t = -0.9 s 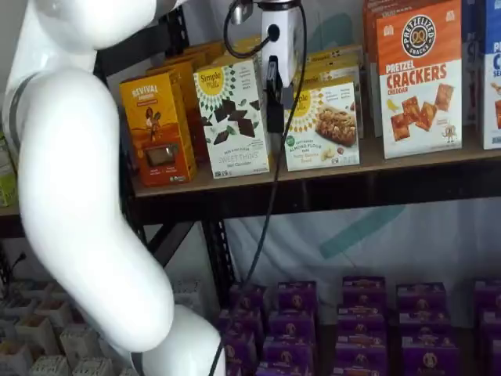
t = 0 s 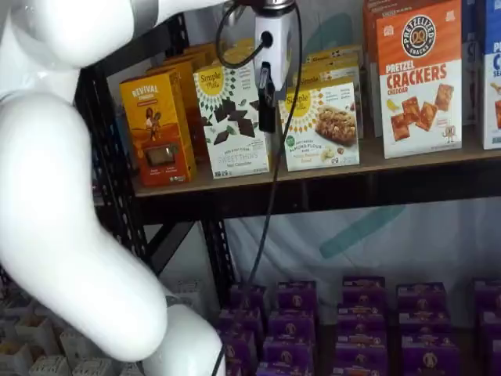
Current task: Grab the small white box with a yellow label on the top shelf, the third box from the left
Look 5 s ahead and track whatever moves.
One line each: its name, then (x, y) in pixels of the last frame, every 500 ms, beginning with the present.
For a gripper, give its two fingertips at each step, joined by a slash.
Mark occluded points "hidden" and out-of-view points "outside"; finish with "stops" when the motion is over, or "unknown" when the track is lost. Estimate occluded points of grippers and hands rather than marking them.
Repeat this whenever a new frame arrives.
gripper: (268, 129)/(278, 100) (282, 109)/(292, 74) (298, 114)/(305, 84) (305, 114)/(311, 89) (305, 116)/(311, 96) (305, 119)/(311, 100) (307, 119)/(313, 100) (307, 121)/(313, 101) (306, 121)/(311, 105) (307, 120)/(310, 109) (307, 120)/(310, 111)

